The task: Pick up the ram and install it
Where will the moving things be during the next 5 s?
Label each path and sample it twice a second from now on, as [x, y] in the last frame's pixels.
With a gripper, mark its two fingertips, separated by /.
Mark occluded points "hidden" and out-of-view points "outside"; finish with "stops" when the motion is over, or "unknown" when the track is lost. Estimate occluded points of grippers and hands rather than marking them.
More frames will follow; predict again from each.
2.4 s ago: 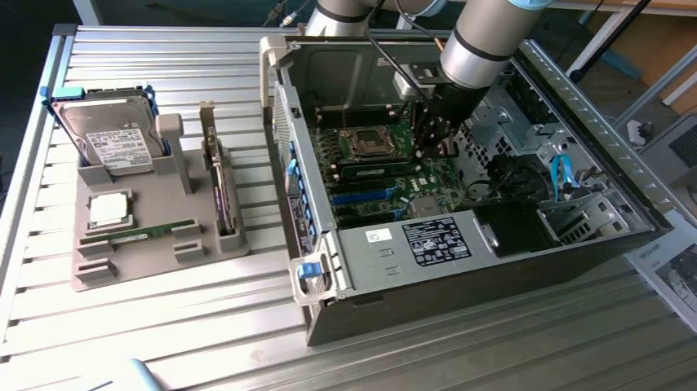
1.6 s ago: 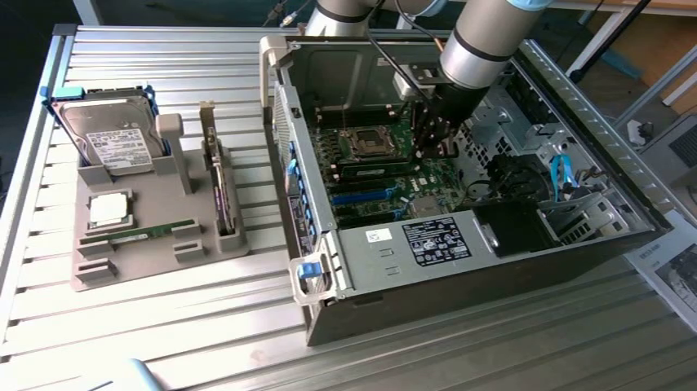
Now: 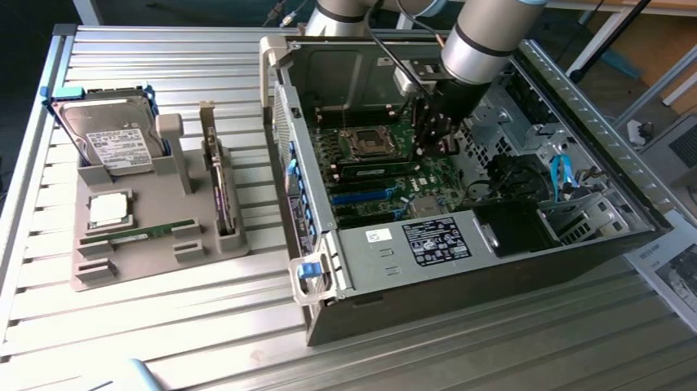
black robot gripper: [413, 156]/[412, 153] [405, 156]/[404, 153] [395, 157]/[394, 154] [384, 158]/[383, 154] [376, 158]/[375, 155] stops

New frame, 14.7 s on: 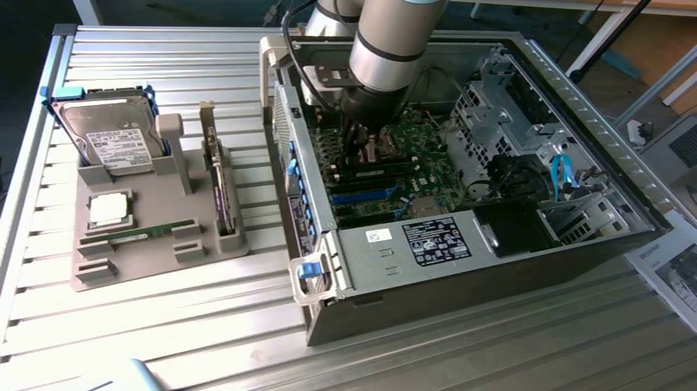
black robot gripper: [341, 165]/[340, 162] [341, 166]/[340, 163] [341, 166]/[340, 163] [341, 166]/[340, 163] [341, 165]/[340, 161] [341, 161]/[340, 158] [342, 157]/[341, 154] [343, 152]/[342, 149] [345, 145]/[344, 142] [346, 139]/[345, 136] [348, 134]/[347, 130]

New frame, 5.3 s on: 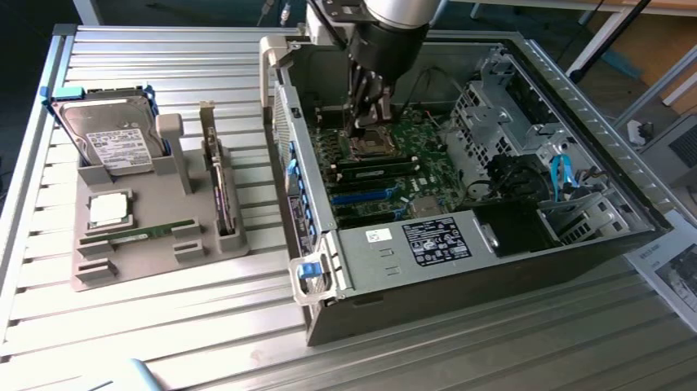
black robot gripper: [348, 130]/[347, 127] [350, 124]/[348, 121] [351, 122]/[350, 119] [356, 122]/[355, 118] [366, 121]/[365, 118] [375, 120]/[374, 117] [384, 120]/[383, 117] [393, 119]/[392, 116] [400, 119]/[399, 115] stops

